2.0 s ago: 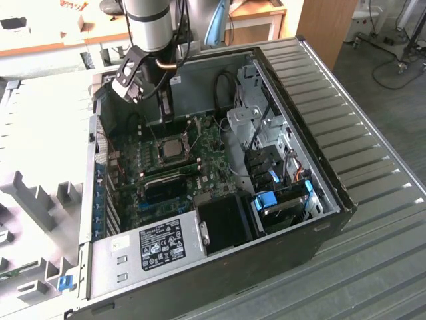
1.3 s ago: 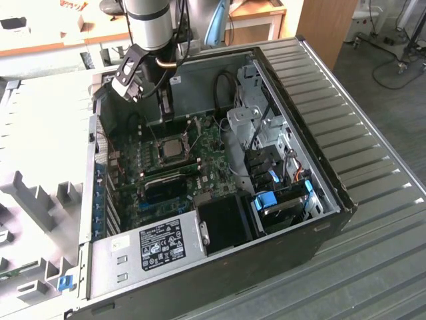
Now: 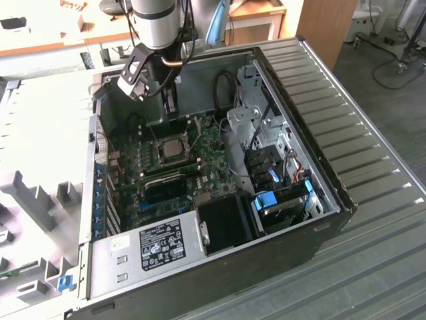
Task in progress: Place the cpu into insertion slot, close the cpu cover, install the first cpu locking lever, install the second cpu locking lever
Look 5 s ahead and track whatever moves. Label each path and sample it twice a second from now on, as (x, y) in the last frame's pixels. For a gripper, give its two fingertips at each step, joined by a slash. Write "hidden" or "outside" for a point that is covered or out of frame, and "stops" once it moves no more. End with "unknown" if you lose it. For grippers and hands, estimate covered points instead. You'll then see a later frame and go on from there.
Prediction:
black robot gripper: (173, 125)/(174, 127) (173, 124)/(174, 126) (173, 123)/(174, 126) (173, 123)/(174, 125) (173, 122)/(174, 124) (174, 121)/(175, 123) (177, 121)/(178, 123) (178, 121)/(179, 123) stops

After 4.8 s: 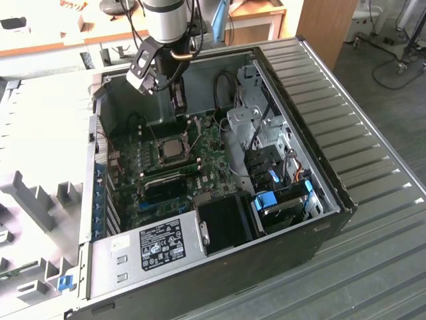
black robot gripper: (180, 120)/(180, 123) (183, 120)/(183, 122) (185, 119)/(186, 122) (187, 119)/(188, 121) (188, 119)/(188, 121) (189, 119)/(189, 121) (189, 119)/(190, 121) (190, 119)/(190, 121) (192, 118)/(192, 121) (195, 118)/(195, 120) (199, 117)/(200, 120)

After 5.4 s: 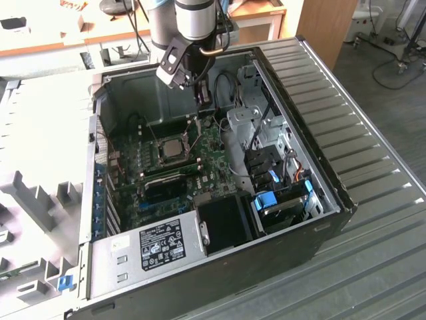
black robot gripper: (202, 117)/(203, 119) (204, 117)/(205, 119) (205, 117)/(206, 119) (205, 117)/(206, 119) (205, 117)/(206, 120) (206, 118)/(207, 121) (207, 120)/(208, 123) (208, 122)/(208, 125) (208, 125)/(208, 128) stops

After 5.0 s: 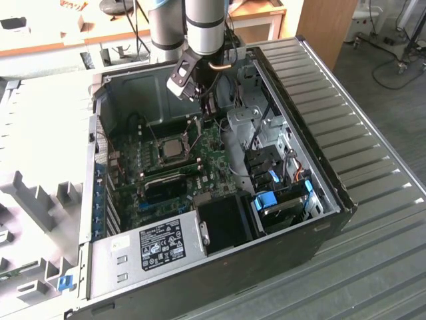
metal CPU socket cover: (192, 136) (190, 135) (188, 135) (186, 134) (183, 135) (180, 139) (177, 142) (174, 146) stops
black robot gripper: (208, 126)/(208, 129) (203, 127)/(204, 130) (198, 129)/(199, 131) (193, 130)/(194, 133) (190, 131)/(191, 133) (189, 131)/(189, 134) (188, 131)/(188, 134) stops

